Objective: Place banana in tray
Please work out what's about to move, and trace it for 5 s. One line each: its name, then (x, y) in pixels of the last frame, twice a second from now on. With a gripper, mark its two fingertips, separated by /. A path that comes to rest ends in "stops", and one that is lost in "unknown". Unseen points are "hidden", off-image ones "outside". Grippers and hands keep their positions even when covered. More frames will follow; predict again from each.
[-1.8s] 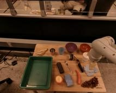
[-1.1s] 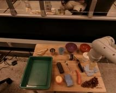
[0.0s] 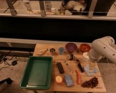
robot's right gripper: (90, 68)/(87, 55) (90, 68)/(87, 55) (90, 68)/(87, 55) (90, 68)/(87, 55) (90, 68)/(87, 55) (86, 67)/(83, 53) (83, 65)/(80, 52) (80, 63)/(76, 50) (73, 60)/(70, 48) (71, 60)/(67, 47) (71, 60)/(67, 47)

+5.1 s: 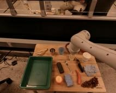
robot's right gripper: (71, 60)/(67, 47) (63, 58)/(60, 45) (57, 55)/(54, 43) (54, 53)/(50, 42) (51, 52)/(46, 42) (50, 53)/(45, 42) (43, 53)/(37, 44) (43, 52)/(37, 43) (42, 52)/(36, 43) stops

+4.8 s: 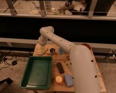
yellow banana: (42, 52) (42, 52) (42, 52) (42, 52) (42, 52) (42, 52) (42, 52) (42, 52) (42, 52) (43, 51) (43, 48)
robot's right gripper: (42, 52)/(35, 43) (40, 52)/(34, 43) (42, 52)/(36, 44) (41, 52)/(36, 44) (42, 53)/(37, 45) (43, 54)/(38, 46) (42, 55)/(38, 47) (43, 55)/(39, 47) (42, 53)/(40, 50) (41, 52)/(41, 51) (41, 47)/(41, 46)

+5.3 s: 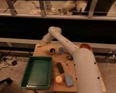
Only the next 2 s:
yellow banana: (42, 45) (41, 46) (39, 49) (39, 54) (39, 55)
robot's right gripper: (41, 45)/(41, 44) (40, 47)/(39, 45) (38, 49)/(38, 48) (39, 53)/(38, 52) (39, 54)/(38, 53)

